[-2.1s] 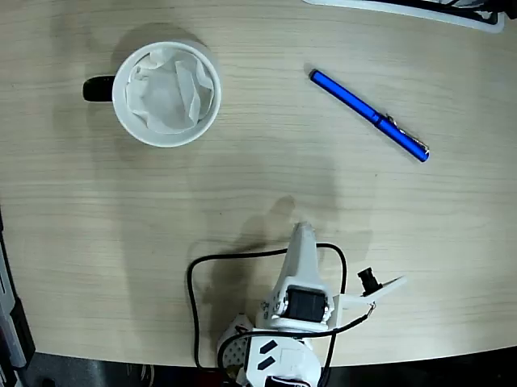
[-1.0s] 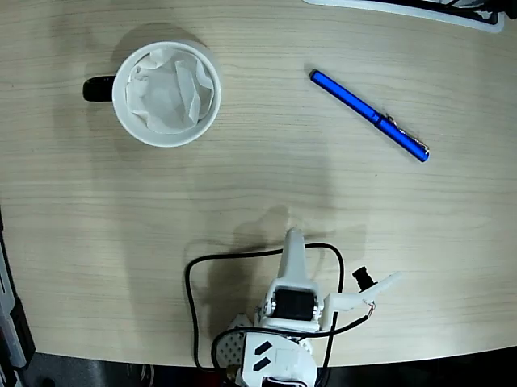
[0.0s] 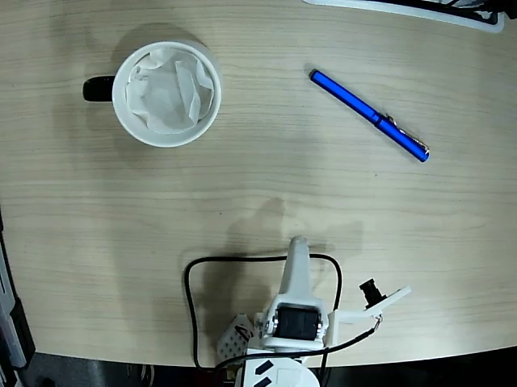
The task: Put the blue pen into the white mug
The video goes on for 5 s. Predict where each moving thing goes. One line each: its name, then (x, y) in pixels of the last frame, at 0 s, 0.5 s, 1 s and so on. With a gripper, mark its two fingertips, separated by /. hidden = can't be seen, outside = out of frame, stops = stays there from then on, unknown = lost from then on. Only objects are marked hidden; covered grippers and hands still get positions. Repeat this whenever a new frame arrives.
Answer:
blue pen: (369, 115) (369, 115) (369, 115) (369, 115) (369, 115) (370, 114) (372, 113) (374, 111) (370, 111) (367, 110) (350, 108)
white robot gripper: (300, 239)/(298, 242) (332, 212)/(324, 221) (365, 185)/(350, 201) (402, 151)/(375, 174) (412, 132)/(385, 155) (412, 129)/(388, 149) (409, 131)/(390, 148) (407, 133)/(391, 147) (410, 135)/(395, 148) (413, 136)/(398, 149) (382, 127)/(384, 137)

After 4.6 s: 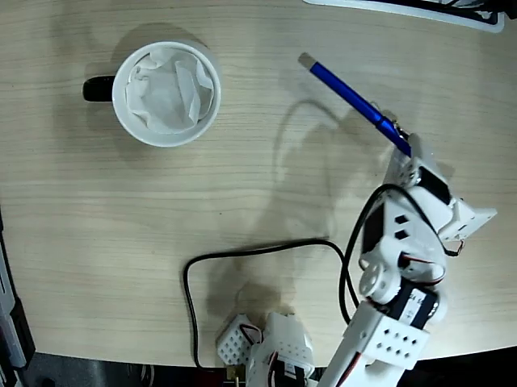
blue pen: (366, 110) (344, 107) (323, 105) (252, 106) (118, 113) (137, 107) (156, 101) (157, 97) (134, 86) stops
white robot gripper: (414, 136)/(399, 149) (370, 123)/(378, 133) (325, 110)/(356, 116) (234, 115)/(274, 109) (86, 140)/(113, 112) (107, 130)/(134, 105) (128, 119)/(156, 98) (126, 118)/(171, 96) (111, 119)/(158, 106) (229, 164)/(247, 163) (304, 196)/(305, 202)

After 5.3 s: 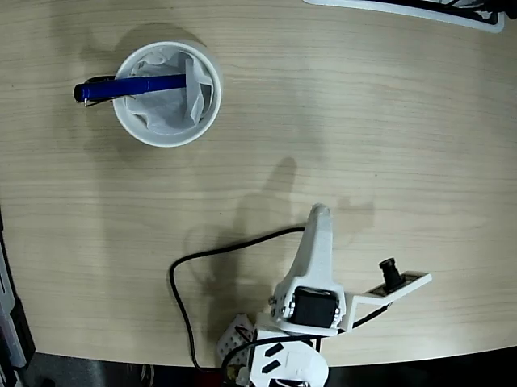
white robot gripper: (321, 206)/(318, 211) (286, 227)/(285, 231) (277, 234)/(277, 237) stops

